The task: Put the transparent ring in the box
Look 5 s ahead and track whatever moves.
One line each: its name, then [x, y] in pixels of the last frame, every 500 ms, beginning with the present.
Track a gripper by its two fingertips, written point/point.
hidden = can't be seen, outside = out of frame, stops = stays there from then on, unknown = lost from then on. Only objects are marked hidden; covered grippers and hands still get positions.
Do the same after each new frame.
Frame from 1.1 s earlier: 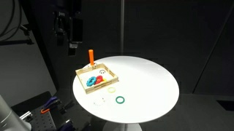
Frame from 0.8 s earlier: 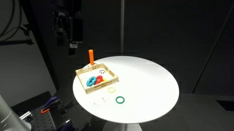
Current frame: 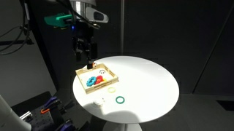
transparent ring: [99, 102] [99, 102] [99, 102] [99, 102] [99, 102] [99, 102] [99, 102] [99, 102] [99, 102] [100, 101] [104, 96]
gripper: [88, 70]/[78, 63] [93, 82]/[84, 76] [94, 92]/[87, 85] [95, 93]/[88, 85] [99, 101]/[93, 92] [102, 105]/[96, 97] [105, 107]/[99, 99] [105, 108]/[99, 100] [105, 109]/[100, 103] [105, 106]/[103, 104] [109, 100]/[107, 98]

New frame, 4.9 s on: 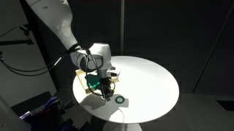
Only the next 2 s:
transparent ring: [103, 97] [106, 86] [105, 76] stops
gripper: [108, 101]/[106, 99] [110, 89]/[109, 88] [109, 79]/[107, 78] [108, 79]/[106, 77] [109, 80]/[104, 76]

